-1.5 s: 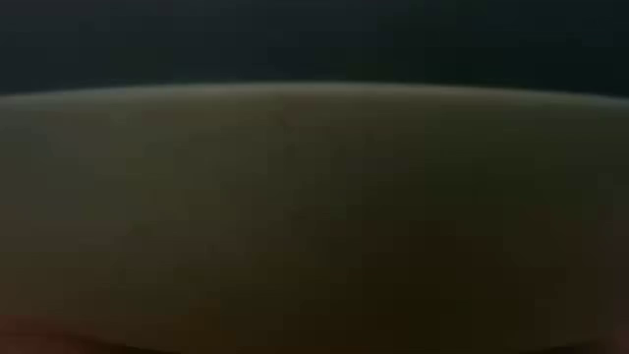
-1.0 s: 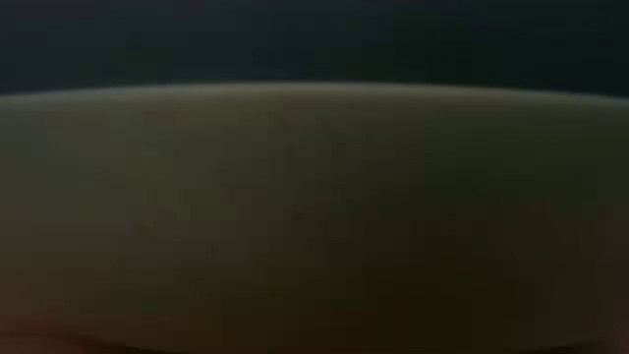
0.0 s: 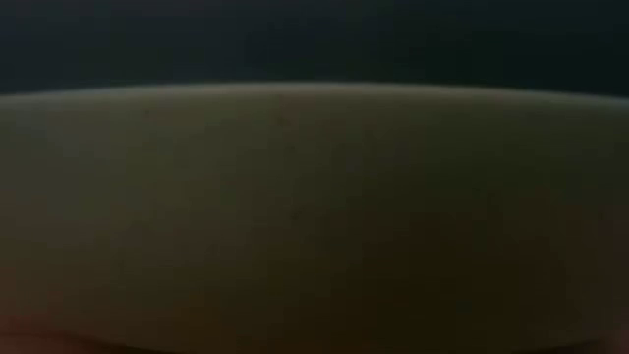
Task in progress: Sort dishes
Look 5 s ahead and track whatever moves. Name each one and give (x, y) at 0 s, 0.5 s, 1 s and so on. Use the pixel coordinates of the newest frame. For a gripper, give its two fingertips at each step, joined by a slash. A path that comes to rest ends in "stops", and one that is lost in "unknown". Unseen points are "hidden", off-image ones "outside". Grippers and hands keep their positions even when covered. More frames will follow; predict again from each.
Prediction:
light green plate: (314, 221) (314, 221) (314, 221) (314, 221) (314, 221) (314, 221) (348, 218) (403, 211) (403, 211) (403, 211) (411, 210)
dark green plate: (314, 123) (314, 123) (314, 123) (314, 123) (314, 123) (314, 123) (346, 123) (398, 123) (398, 123) (398, 123) (406, 123)
second light green plate: hidden hidden hidden hidden hidden hidden hidden (64, 195) (64, 182) stops
left gripper: outside outside outside outside outside outside outside (108, 172)/(84, 182) (108, 162)/(88, 172) (108, 162)/(88, 172) (112, 160)/(95, 170)

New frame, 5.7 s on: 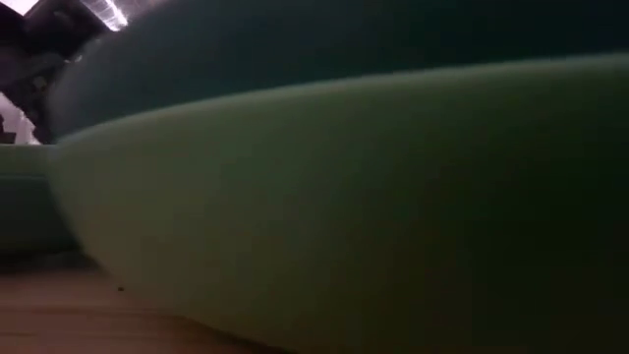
light green plate: (423, 208) (434, 208) (445, 207) stops
dark green plate: (418, 123) (429, 123) (440, 123) stops
second light green plate: (69, 179) hidden hidden (280, 25) (288, 17) hidden hidden hidden hidden hidden hidden
left gripper: (118, 157)/(103, 167) (154, 110)/(143, 120) (189, 63)/(184, 73) (216, 19)/(211, 29) outside outside outside outside outside outside outside

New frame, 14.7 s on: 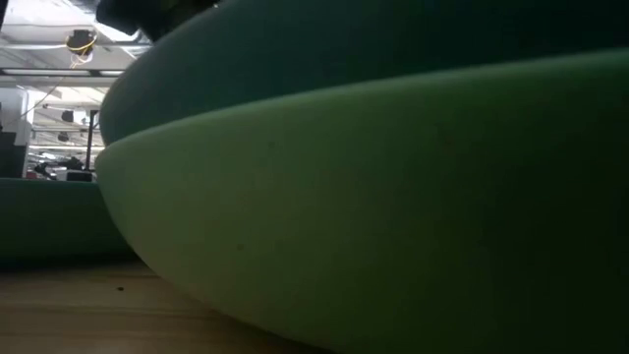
light green plate: (447, 206) (447, 206) (447, 206) (447, 206) (414, 203) (371, 214) (391, 251) (348, 250) (269, 224) (275, 220) (275, 220)
dark green plate: (442, 123) (442, 123) (442, 123) (442, 123) (442, 123) hidden (375, 158) (350, 176) (283, 145) (282, 169) (285, 157)
left gripper: (285, 118)/(216, 123) (280, 133)/(211, 138) (280, 138)/(211, 143) (280, 138)/(214, 143) (280, 138)/(216, 143) outside outside (316, 139)/(228, 128) outside (261, 178)/(224, 178) (244, 168)/(209, 168)

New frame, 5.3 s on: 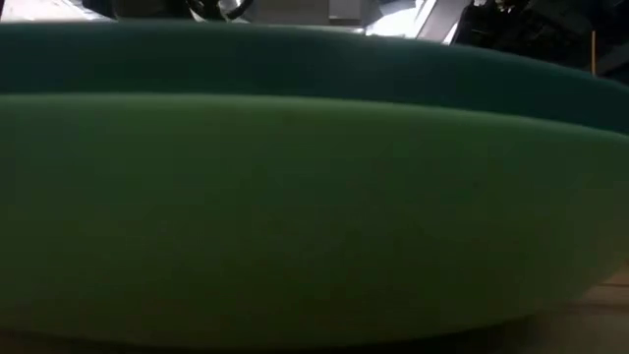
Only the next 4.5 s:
light green plate: (275, 220) (275, 221) (275, 223) (275, 223) (275, 223) (276, 221) (279, 217) (286, 215) (302, 216) (314, 216)
left gripper: (226, 162)/(192, 162) (228, 164)/(195, 164) (230, 166)/(199, 166) (231, 167)/(201, 167) (233, 169)/(203, 169) (235, 167)/(205, 167) (232, 155)/(203, 155) (241, 139)/(212, 139) (265, 116)/(239, 116) (285, 98)/(260, 98)
right gripper: (454, 140)/(491, 146) (454, 140)/(491, 146) (454, 140)/(491, 146) (454, 140)/(491, 146) (454, 140)/(491, 146) (454, 140)/(491, 146) (454, 140)/(491, 146) (453, 137)/(490, 142) (450, 129)/(487, 135) (447, 123)/(485, 129)

